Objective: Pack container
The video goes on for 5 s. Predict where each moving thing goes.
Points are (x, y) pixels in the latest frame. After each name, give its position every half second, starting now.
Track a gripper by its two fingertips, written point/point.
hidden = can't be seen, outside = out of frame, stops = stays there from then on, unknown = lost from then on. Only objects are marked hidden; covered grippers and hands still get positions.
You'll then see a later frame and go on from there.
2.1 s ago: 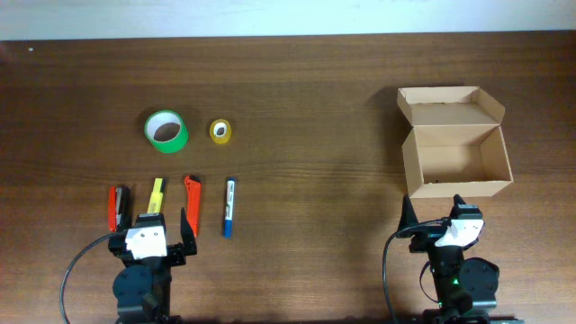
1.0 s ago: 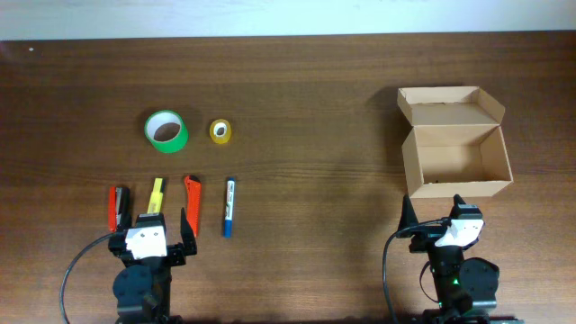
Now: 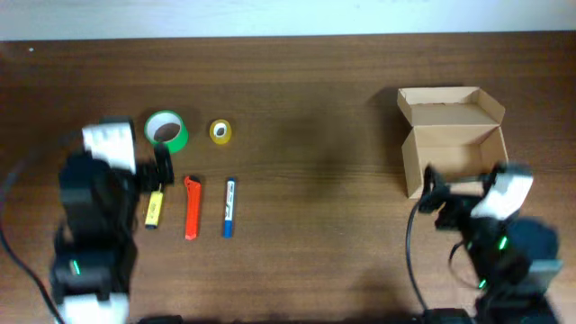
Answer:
open cardboard box: (455, 143) (455, 143) (455, 143) (456, 145) (460, 103) (415, 47) (338, 76) (317, 107) (306, 118) (309, 122) (308, 128)
robot's left gripper: (99, 137)/(157, 135) (109, 97)/(161, 99) (109, 97)/(161, 100) (107, 96)/(158, 98) (104, 91)/(155, 95) (76, 99)/(128, 98) (79, 106)/(131, 105) stops
robot's right gripper: (430, 162)/(482, 167) (407, 124)/(446, 124) (404, 146)/(434, 148) (411, 172)/(421, 173) (411, 146)/(411, 146) (347, 87)/(348, 87) (290, 127)/(290, 127) (272, 160)/(272, 160) (263, 162)/(264, 162) (261, 160)/(272, 160) (267, 116)/(301, 112)

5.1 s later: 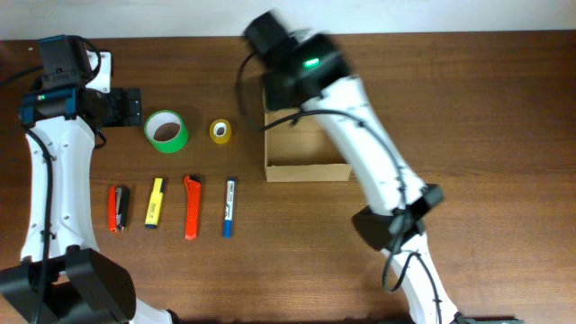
green tape roll: (167, 131) (167, 131) (167, 131) (167, 131) (167, 131) (167, 131) (165, 129) (184, 111) (279, 96) (290, 132) (287, 135)
robot's left gripper: (84, 111)/(135, 110) (70, 98)/(128, 99) (85, 120)/(139, 120) (150, 106)/(182, 115) (158, 121)/(191, 131) (171, 127)/(201, 136) (187, 136)/(190, 137) (181, 94)/(183, 95) (316, 116)/(317, 117) (299, 143)/(300, 144) (305, 151)/(305, 152)
robot's right gripper: (289, 89)/(330, 86) (490, 101)/(525, 119) (510, 118)/(551, 144) stops

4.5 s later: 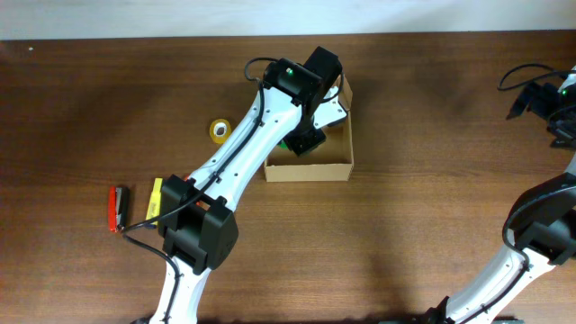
green tape roll: (290, 132) (286, 136) (283, 139) (281, 141) (281, 141) (281, 141) (281, 141) (282, 141) (286, 139) stops
small yellow tape roll: (220, 131) (220, 131) (220, 131) (220, 131) (220, 131) (220, 131) hidden (225, 130) (226, 130) (219, 131) (209, 119)
robot's left gripper: (299, 142)/(300, 143) (305, 151)/(305, 152) (285, 144)/(299, 162) (259, 74)/(293, 103) (159, 135)/(199, 145) (205, 130)/(230, 147) (214, 126)/(238, 144) (224, 121)/(246, 139) (231, 127)/(254, 143) (231, 129)/(251, 142) (226, 137)/(227, 138)

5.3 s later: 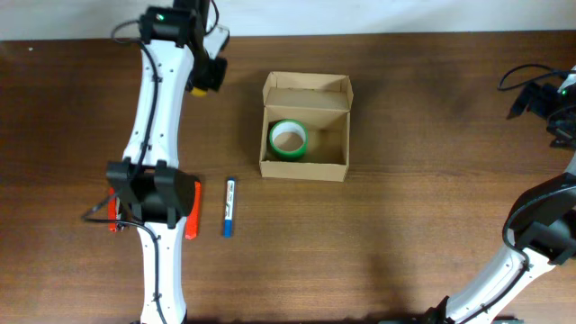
small yellow tape roll: (199, 85) hidden (283, 123) (290, 133) (288, 140) stops
red and black stapler: (118, 209) (118, 209) (118, 209) (118, 209) (118, 209) (118, 209) hidden (118, 209) (111, 196) (98, 171) (239, 113)
robot's left gripper: (209, 84)/(211, 84) (311, 117)/(312, 118) (287, 123)/(288, 124) (300, 135)/(301, 136) (295, 138)/(301, 145) (290, 136)/(290, 136) (156, 86)/(188, 100) (101, 207)/(134, 204) (104, 216)/(138, 212) (104, 177)/(110, 176) (242, 106)/(245, 113)

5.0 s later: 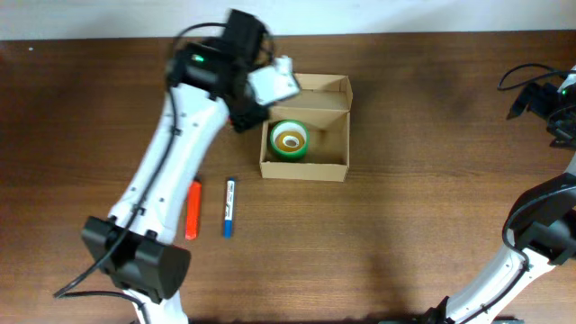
open cardboard box: (306, 127) (306, 127) (301, 126) (296, 124) stops
red and black stapler: (249, 109) (289, 143) (296, 149) (303, 155) (304, 158) stops
yellow highlighter: hidden (155, 202) (155, 202) (155, 202) (155, 202) (155, 202) (155, 201) (155, 199) (155, 199) (155, 199) (209, 163)
robot's left gripper: (254, 106)/(257, 113) (291, 140)/(292, 146) (303, 153)/(303, 159) (303, 153)/(303, 172) (276, 70)/(290, 103) (89, 120)/(96, 120) (160, 197)/(173, 198) (158, 198)/(171, 200) (132, 187)/(159, 189) (143, 204)/(164, 205) (148, 173)/(151, 173)

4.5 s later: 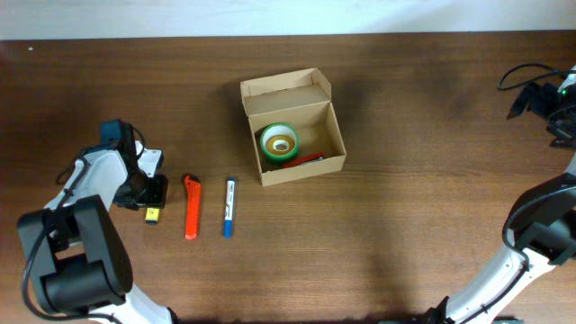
open cardboard box: (293, 127) (293, 127) (293, 127) (293, 127) (293, 127) (289, 132) (269, 153) stops
green tape roll: (279, 142) (279, 142) (279, 142) (279, 142) (279, 142) hidden (269, 175) stops
small yellow tape roll: (280, 145) (280, 145) (280, 145) (280, 145) hidden hidden (270, 176) stops
red and black stapler: (303, 161) (303, 161) (303, 161) (303, 161) (303, 161) hidden hidden hidden hidden (300, 181) (300, 181)
yellow highlighter: (155, 199) (209, 163) (264, 127) (293, 132) (302, 145) (305, 161) (310, 174) stops
robot's left gripper: (143, 204)/(164, 205) (148, 173)/(151, 173) (252, 105)/(254, 109) (287, 129)/(289, 133) (296, 144)/(298, 148) (300, 161)/(302, 164) (291, 144)/(302, 171) (293, 125)/(293, 125) (155, 155)/(155, 155) (191, 215)/(212, 217) (182, 210)/(202, 210)

